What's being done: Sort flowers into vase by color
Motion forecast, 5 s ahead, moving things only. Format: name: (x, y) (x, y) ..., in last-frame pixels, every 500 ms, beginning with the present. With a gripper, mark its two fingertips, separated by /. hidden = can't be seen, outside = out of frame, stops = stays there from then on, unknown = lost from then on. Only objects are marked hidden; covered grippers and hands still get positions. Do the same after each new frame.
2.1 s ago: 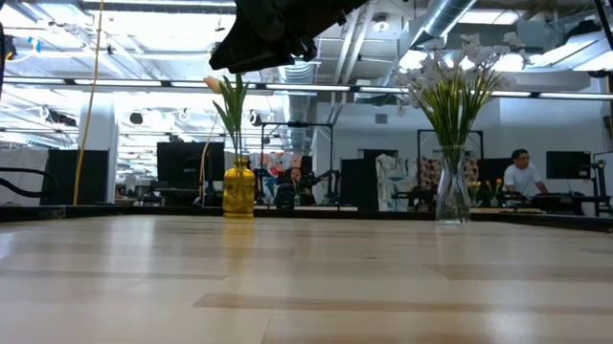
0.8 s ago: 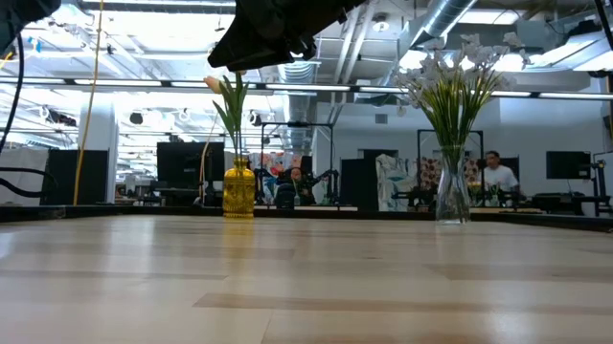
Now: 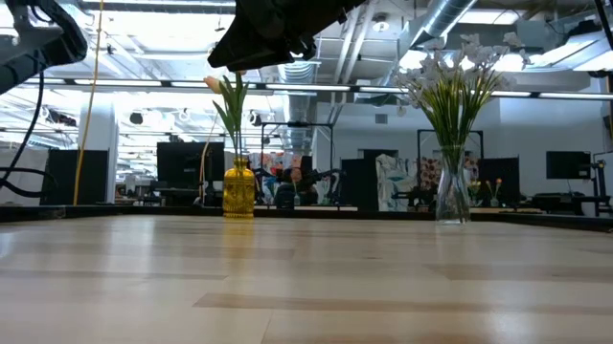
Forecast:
robot's left gripper: outside outside outside outside outside outside outside outside (190, 9)/(190, 9) (179, 38)/(179, 38) (166, 58)/(166, 58)
robot's right gripper: (213, 63)/(230, 68) (213, 63)/(230, 68) (213, 63)/(230, 68) (213, 63)/(230, 68) (213, 63)/(230, 68) (213, 64)/(230, 69) (228, 4)/(242, 13) outside (383, 5)/(383, 6) (401, 67)/(401, 67) (418, 94)/(418, 94)

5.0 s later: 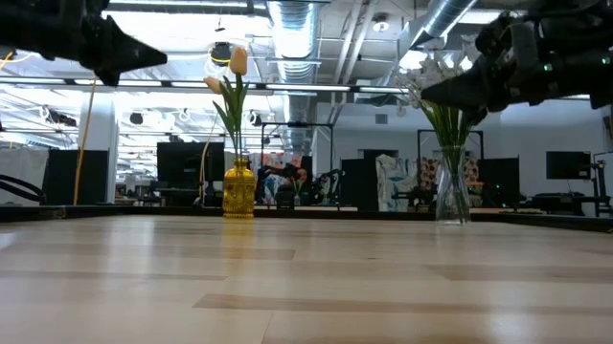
robot's left gripper: (166, 58)/(166, 58) (160, 78)/(160, 78) stops
robot's right gripper: (418, 94)/(418, 94) (441, 79)/(441, 80) (460, 88)/(460, 88) (468, 135)/(468, 135) stops

